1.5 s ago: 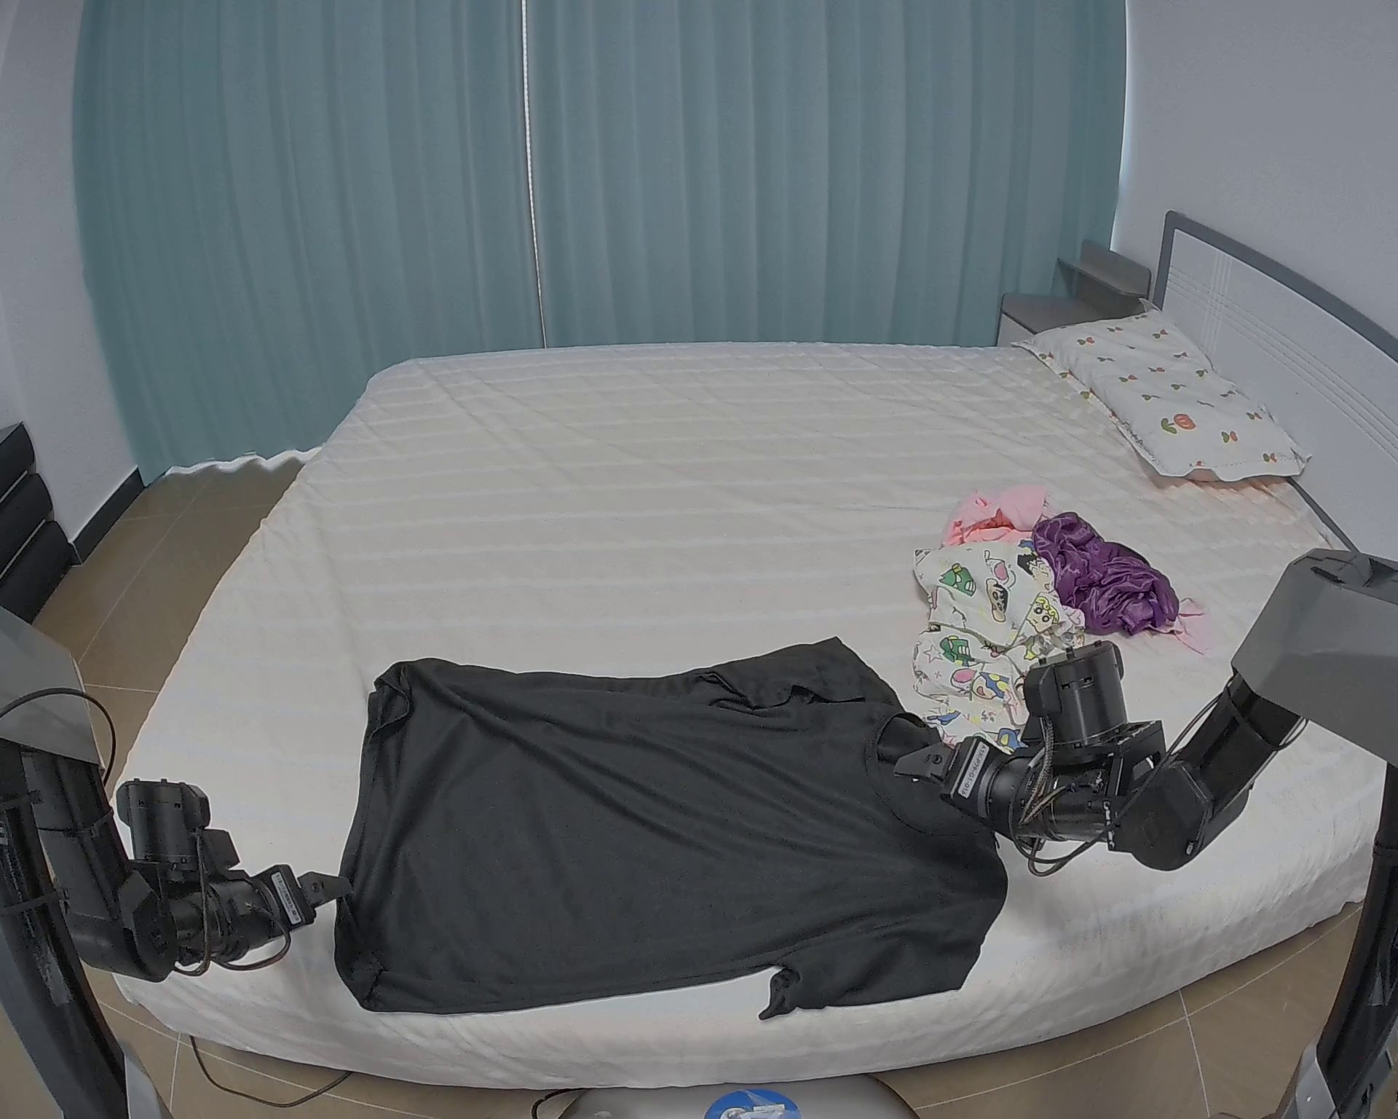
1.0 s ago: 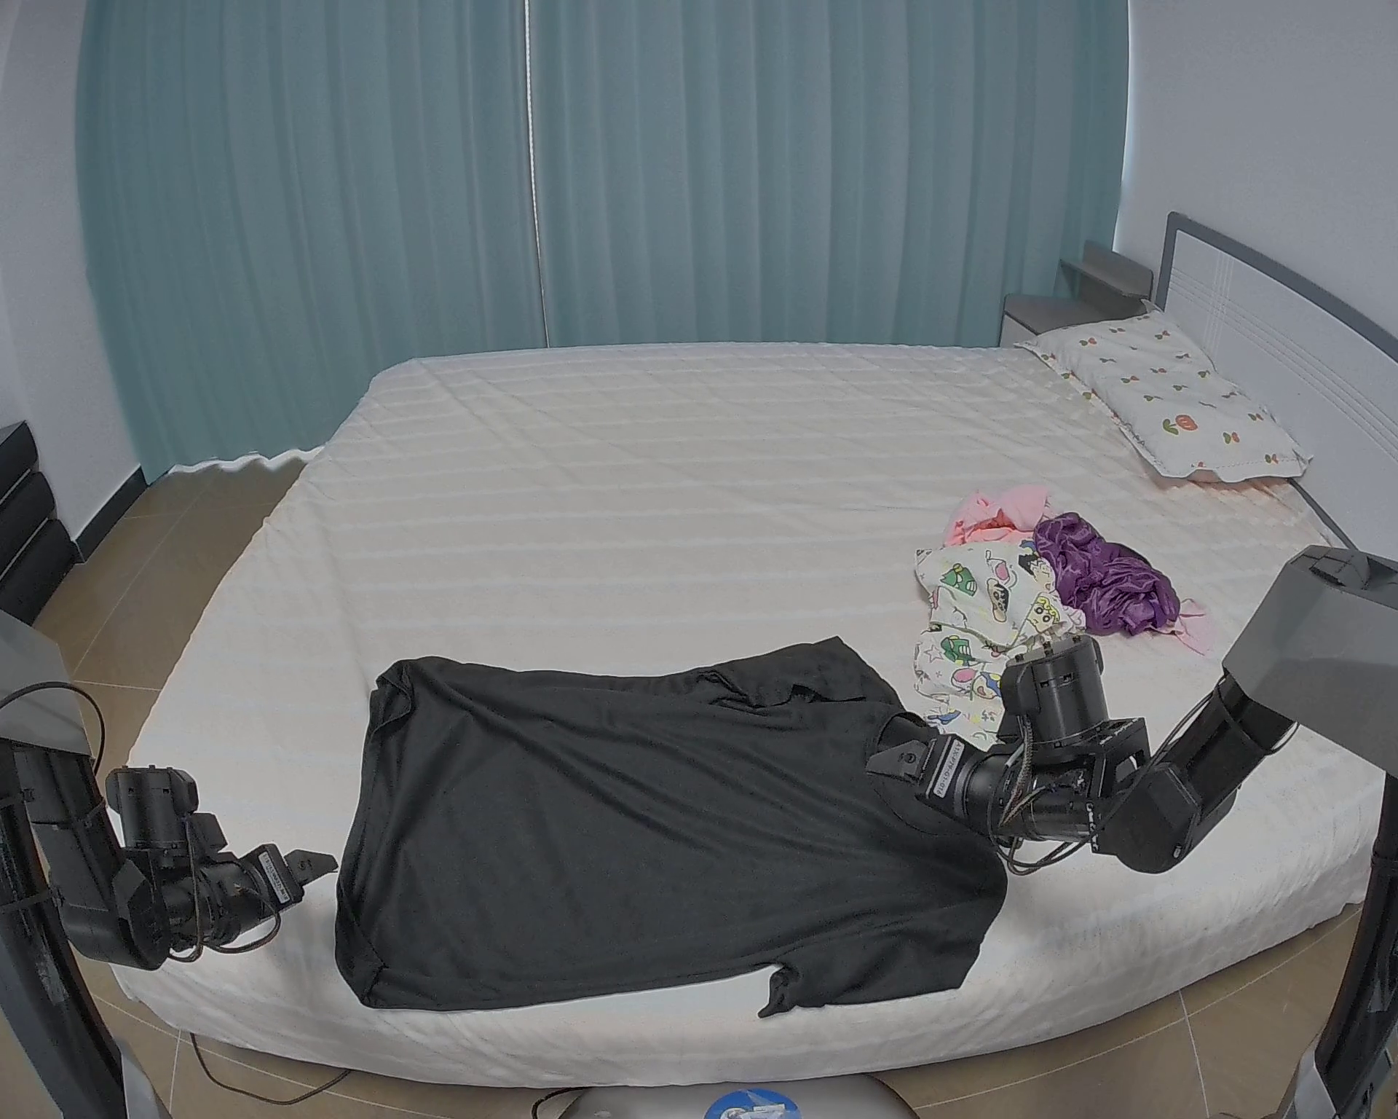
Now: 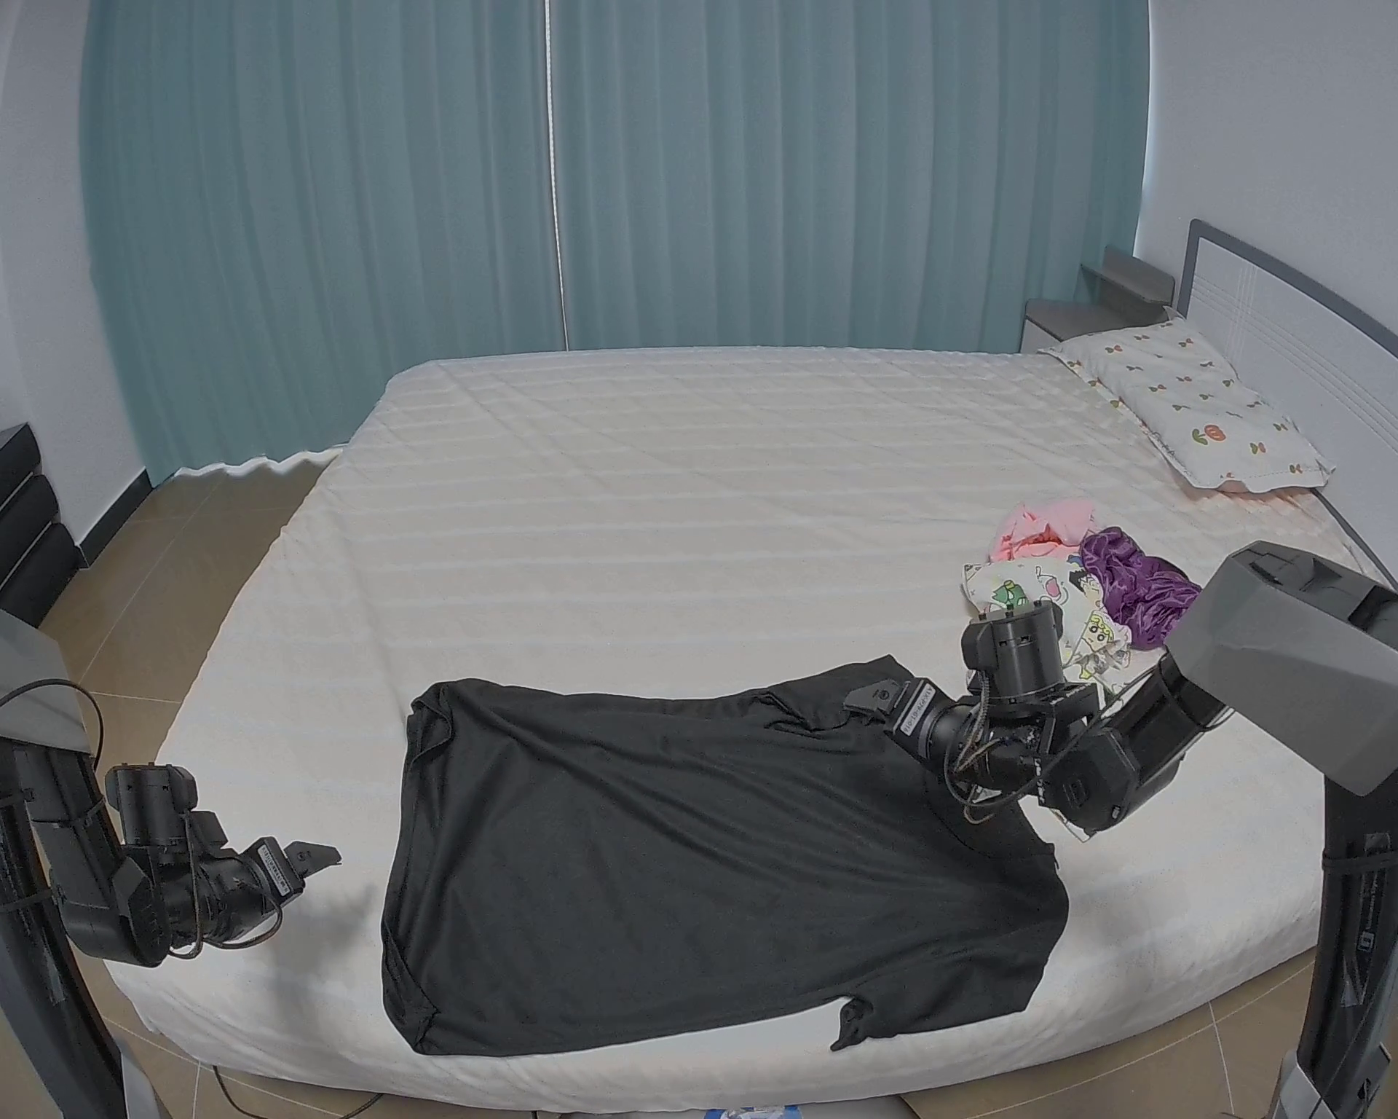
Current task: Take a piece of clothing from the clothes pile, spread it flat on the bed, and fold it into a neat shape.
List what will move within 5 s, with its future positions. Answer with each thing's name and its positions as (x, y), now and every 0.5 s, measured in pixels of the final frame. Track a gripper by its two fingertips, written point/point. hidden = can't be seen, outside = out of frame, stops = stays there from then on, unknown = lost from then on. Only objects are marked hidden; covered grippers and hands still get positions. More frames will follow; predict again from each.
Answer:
robot's left gripper: (280, 898)/(340, 854) (288, 900)/(345, 855) (289, 903)/(347, 859) (290, 904)/(347, 858) (297, 906)/(352, 857) (298, 906)/(354, 857) (302, 907)/(357, 857) (302, 907)/(357, 857) (302, 899)/(355, 847) (329, 792)/(383, 728) (390, 714)/(451, 657)
robot's right gripper: (852, 688)/(920, 746) (819, 675)/(881, 734) (830, 668)/(880, 718) (862, 647)/(865, 650) (871, 566)/(896, 593) (870, 602)/(929, 647) (897, 659)/(957, 696) (934, 678)/(937, 680) (960, 663)/(969, 670) (928, 645)/(985, 689) (923, 660)/(982, 703)

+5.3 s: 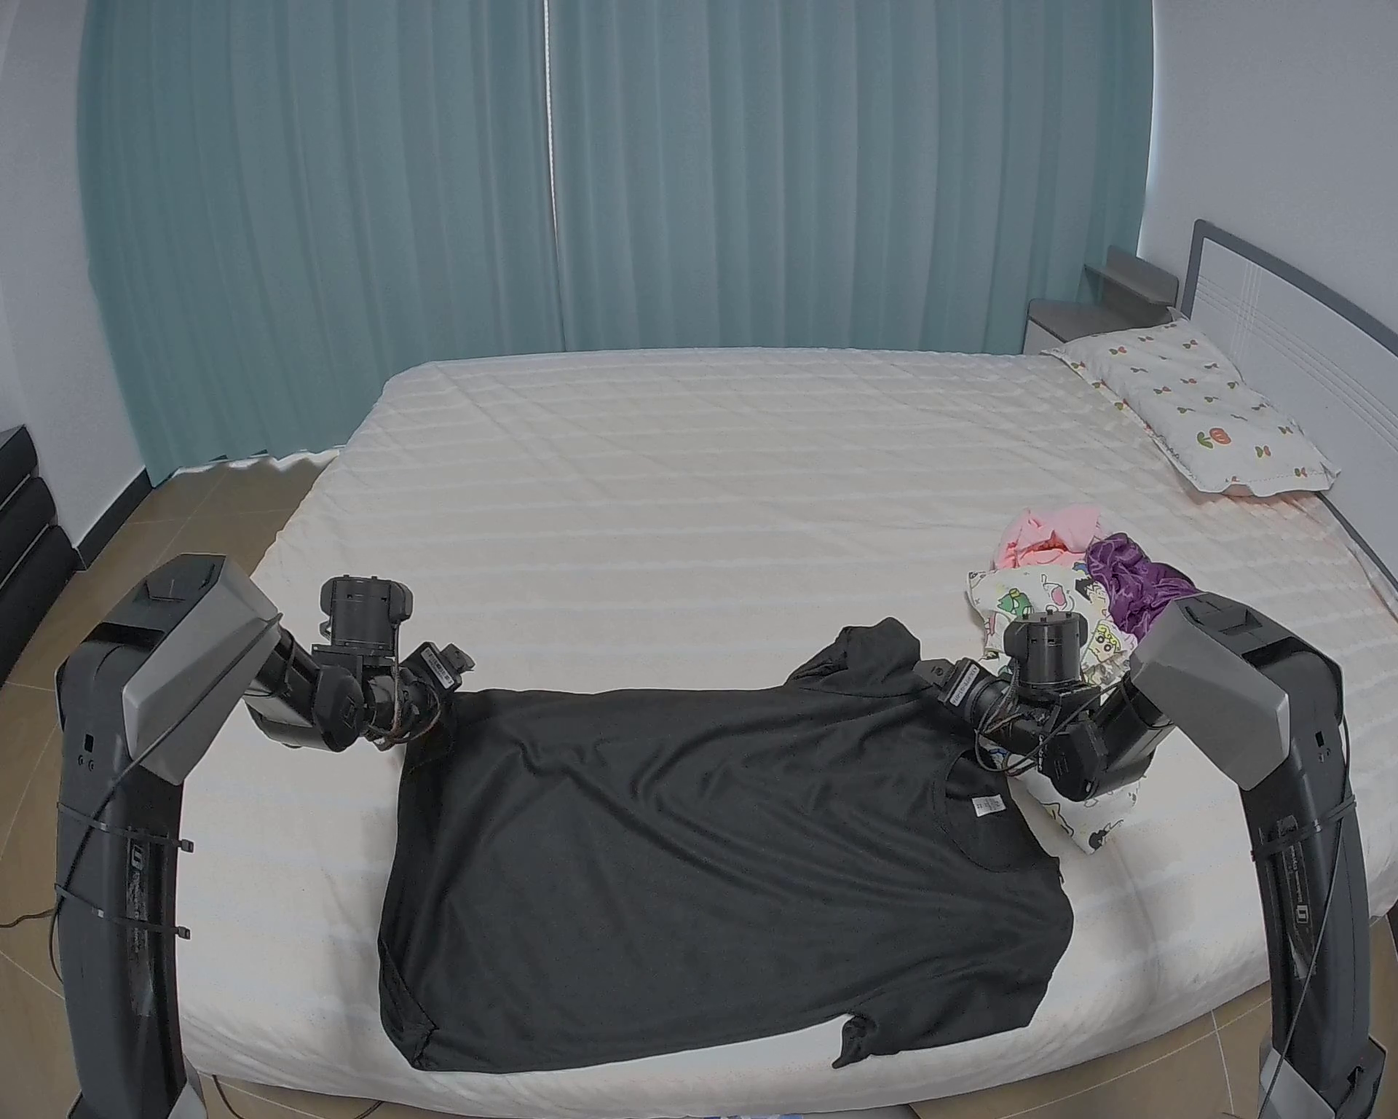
black T-shirt: (723, 859) (723, 859) (715, 854) (712, 852) (712, 852) (715, 849) (719, 843) (723, 837) (723, 837) (725, 814) (725, 790)
robot's left gripper: (411, 721)/(473, 667) (423, 688)/(427, 686) (390, 648)/(393, 645) (388, 650)/(392, 647) (388, 653)/(392, 650) (389, 653)/(392, 650) (386, 614)/(390, 611) (384, 639)/(411, 614) (370, 683)/(429, 628) (352, 775)/(414, 713) (351, 895)/(417, 840)
robot's right gripper: (923, 662)/(982, 706) (921, 672)/(980, 714) (943, 661)/(974, 684) (933, 679)/(942, 685) (904, 643)/(960, 683) (922, 659)/(933, 667) (970, 589)/(973, 591) (951, 594)/(977, 615) (940, 617)/(998, 661) (965, 688)/(1029, 737) (1005, 817)/(1064, 864)

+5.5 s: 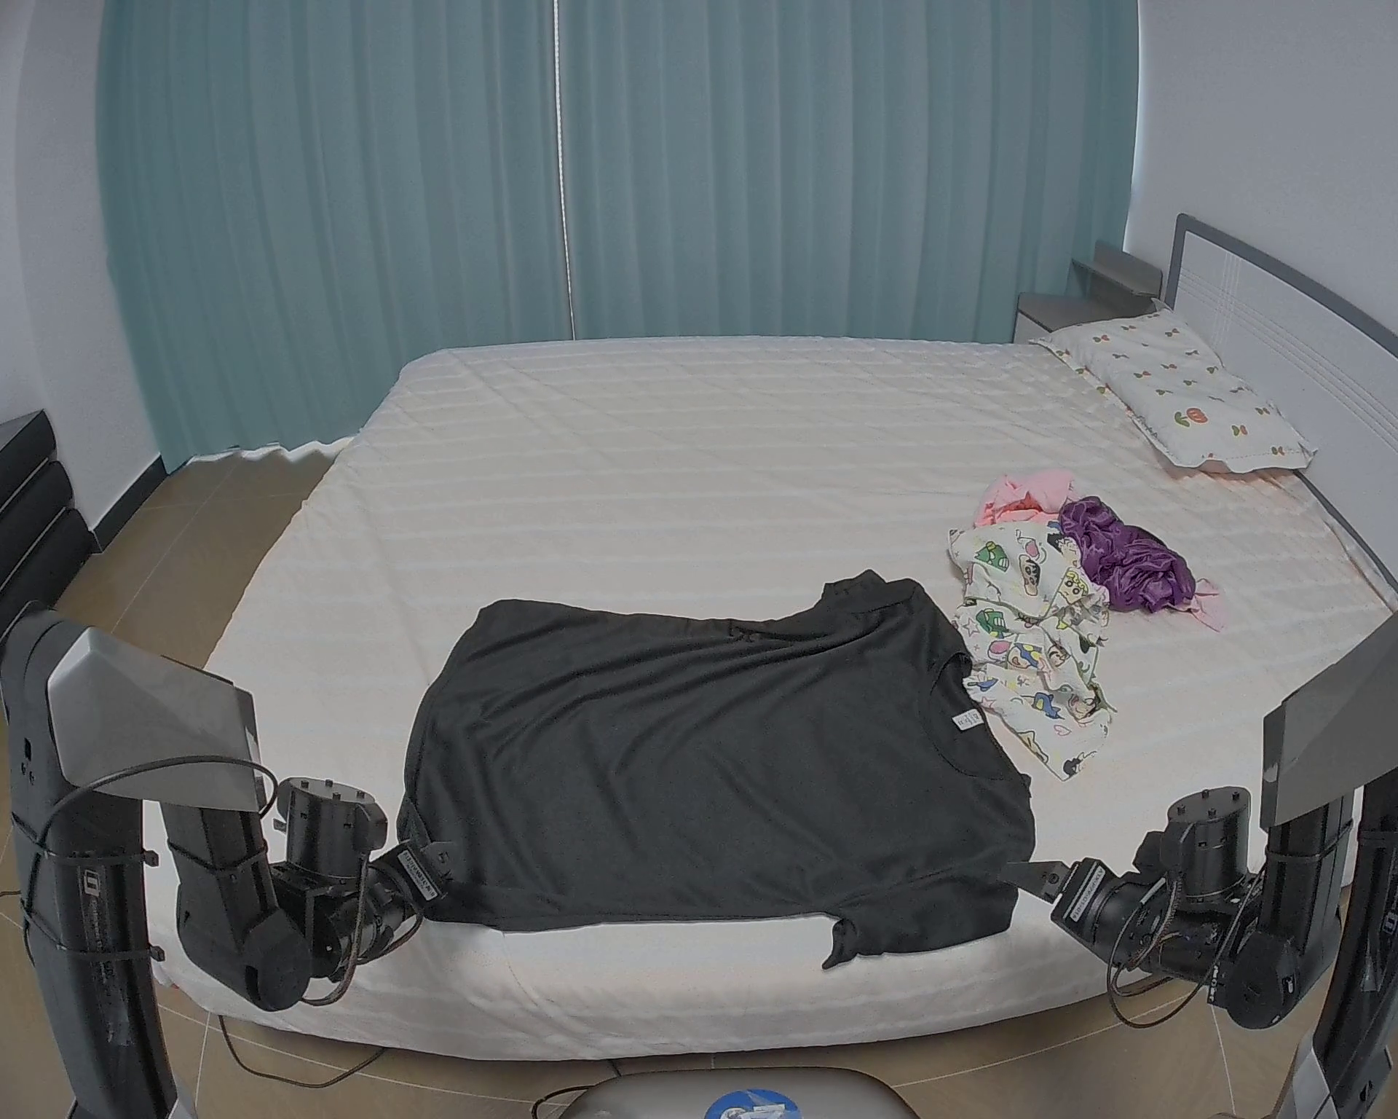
robot's left gripper: (381, 894)/(456, 847) (368, 901)/(449, 863) (300, 943)/(386, 918) (289, 944)/(368, 911) (355, 894)/(420, 841) (364, 911)/(438, 869) (392, 894)/(410, 884) (394, 871)/(397, 867) (391, 855)/(394, 851) (384, 837)/(387, 833) (381, 860)/(384, 856)
robot's right gripper: (1007, 868)/(1065, 915) (1002, 873)/(1060, 919) (1005, 866)/(1063, 913) (1008, 860)/(1065, 908) (1007, 860)/(1064, 909) (1008, 861)/(1064, 910) (997, 877)/(1056, 923) (985, 843)/(1043, 888) (1009, 809)/(1013, 812) (1006, 774)/(1016, 783) (998, 820)/(1057, 857)

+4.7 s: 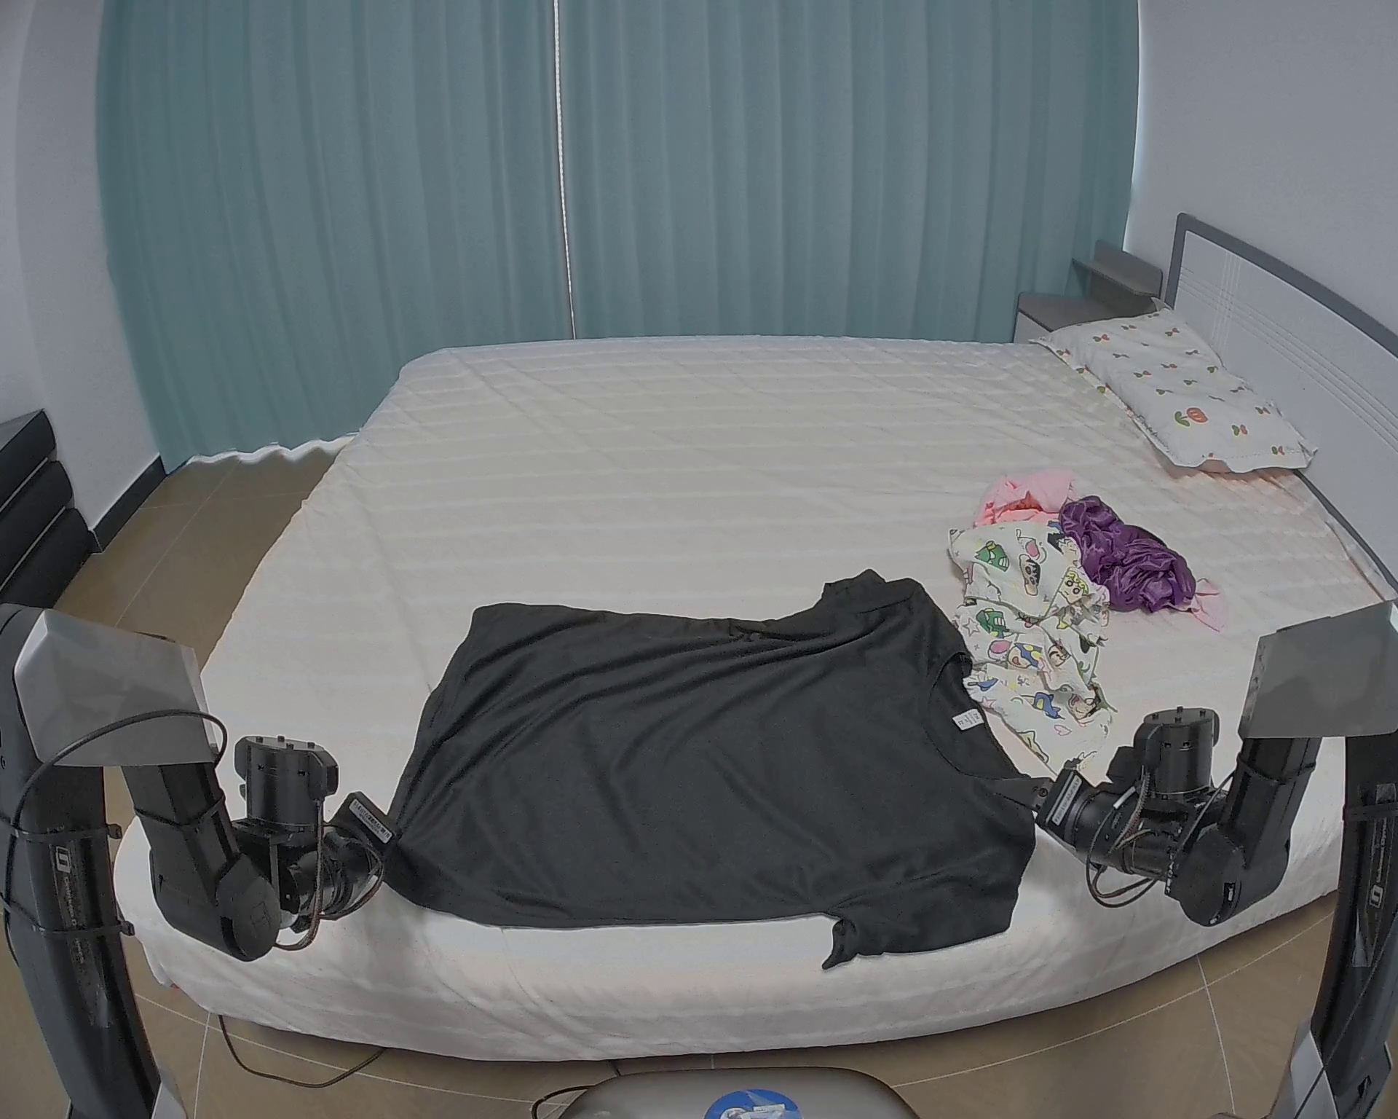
black T-shirt: (716, 767) (714, 767) (709, 753) (703, 740) (700, 734) (699, 732) (699, 732) (701, 740) (703, 750) (706, 761) (709, 777)
robot's left gripper: (386, 842)/(389, 838) (372, 864)/(375, 860) (368, 862)/(371, 858) (357, 840)/(360, 836) (348, 827)/(351, 823) (349, 830)/(352, 826) (350, 831)/(352, 827) (351, 830)/(353, 826) (351, 834)/(353, 829) (354, 860)/(358, 857) (341, 892)/(346, 889)
robot's right gripper: (1002, 788)/(1050, 826) (987, 825)/(1047, 861) (994, 807)/(1004, 813) (981, 708)/(984, 711) (937, 678)/(967, 698) (934, 726)/(995, 765) (885, 802)/(955, 832) (870, 819)/(934, 842) (933, 846)/(937, 847) (1021, 881)/(1025, 882) (1052, 934)/(1056, 935)

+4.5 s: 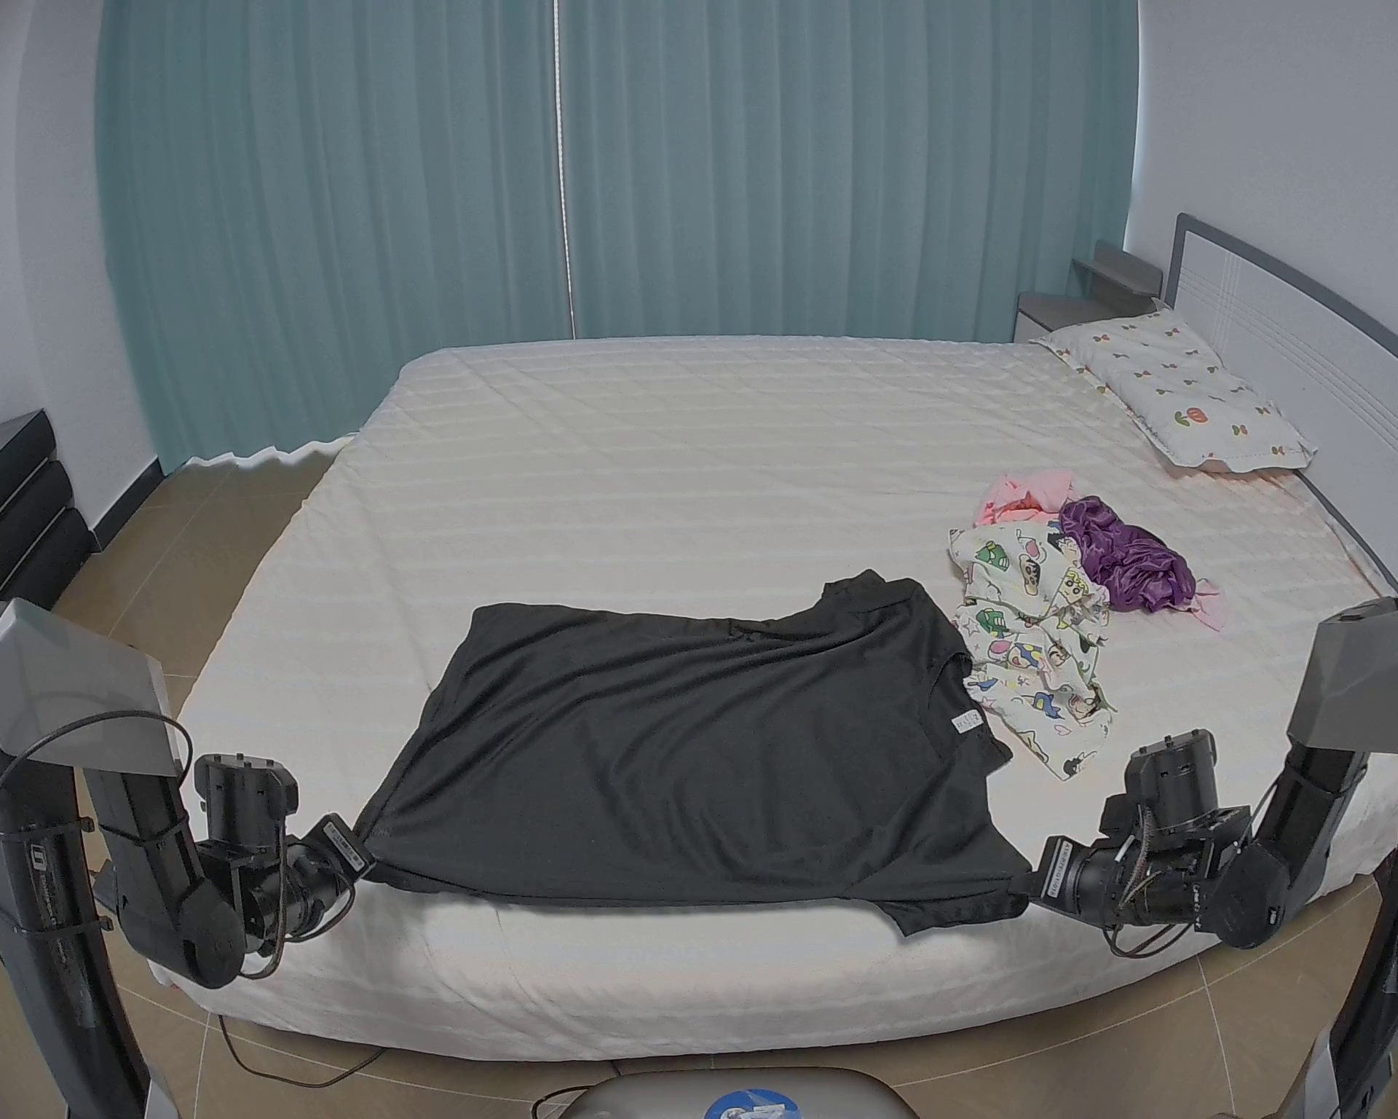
black T-shirt: (706, 761) (709, 777) (712, 793) (714, 793) (713, 770) (712, 751) stops
robot's left gripper: (354, 860)/(358, 857) (341, 892)/(346, 889) (336, 944)/(341, 943) (342, 938)/(347, 937) (358, 862)/(363, 861) (376, 765)/(380, 763) (387, 793)/(391, 790) (388, 812)/(392, 809) stops
robot's right gripper: (1021, 881)/(1025, 882) (1052, 934)/(1056, 935) (1065, 977)/(1069, 977) (1059, 916)/(1063, 917) (1030, 768)/(1034, 770) (996, 700)/(1000, 702) (1003, 772)/(1007, 773) (971, 824)/(1034, 843) (974, 757)/(1038, 800) (953, 753)/(1015, 795) (950, 758)/(1007, 797)

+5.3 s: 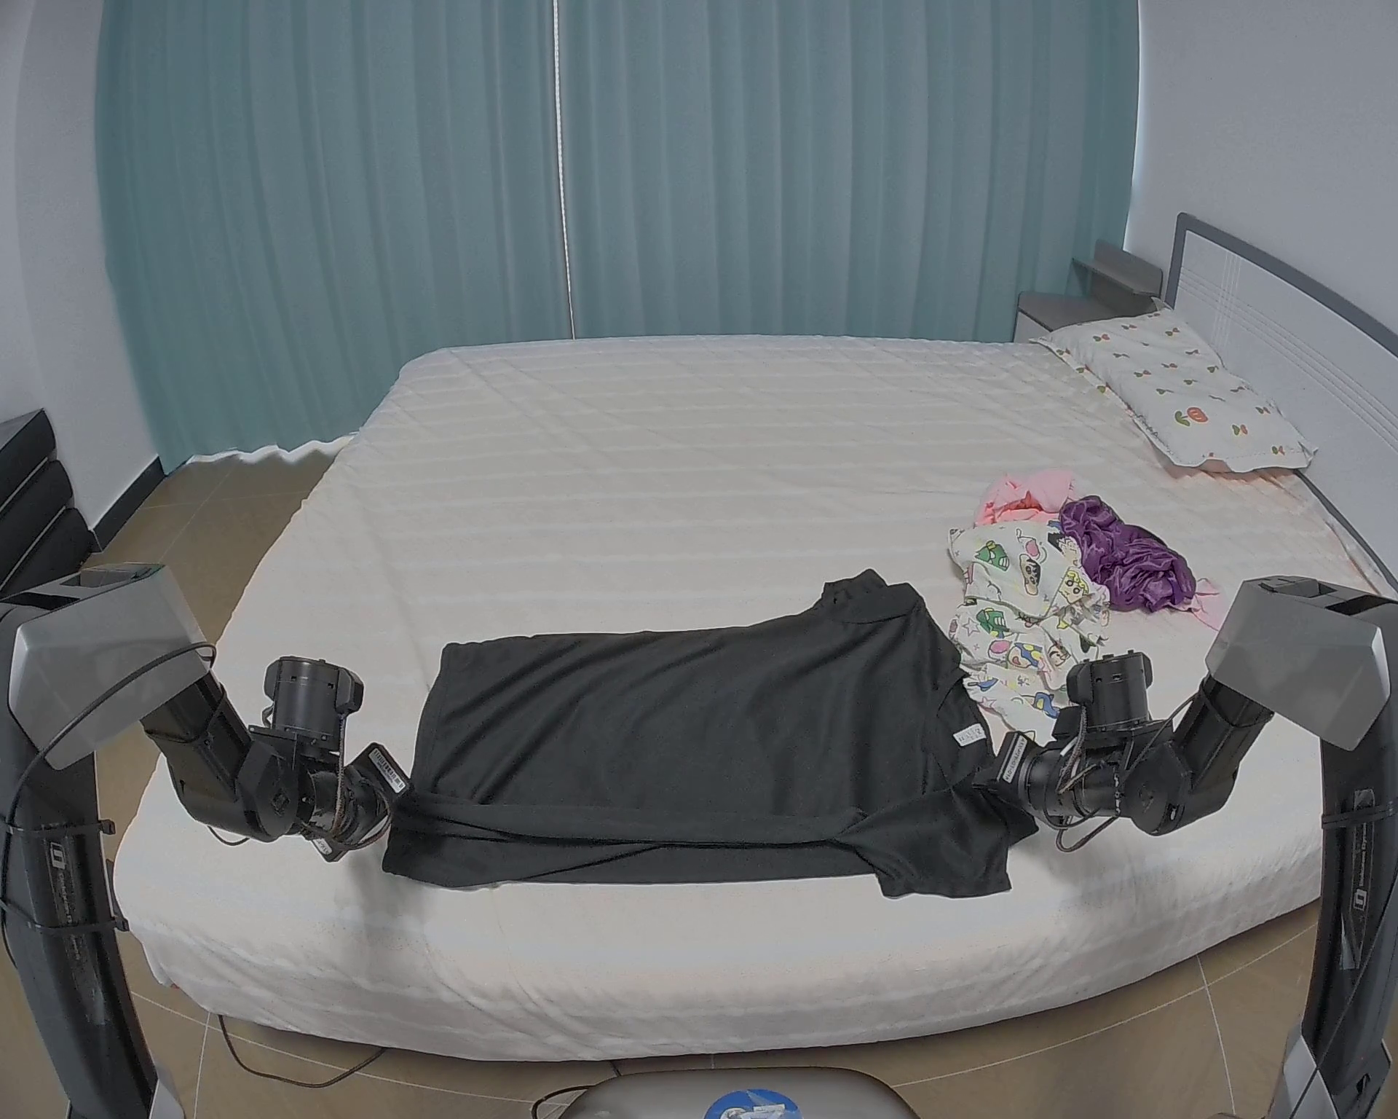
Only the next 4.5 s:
robot's left gripper: (388, 806)/(391, 803) (384, 793)/(387, 789) (379, 798)/(383, 795) (361, 773)/(365, 769) (344, 790)/(348, 786) (340, 813)/(344, 809) (333, 801)/(338, 798) (355, 746)/(359, 742) (383, 737)/(387, 733) (395, 751)/(398, 747)
robot's right gripper: (980, 775)/(984, 777) (1009, 752)/(1012, 755) (1018, 713)/(1020, 716) (1043, 718)/(1046, 721) (1068, 733)/(1071, 737) (1082, 785)/(1085, 788) (1089, 798)/(1092, 800) (1060, 748)/(1063, 751) (1033, 736)/(1036, 739) (1018, 721)/(1020, 724)

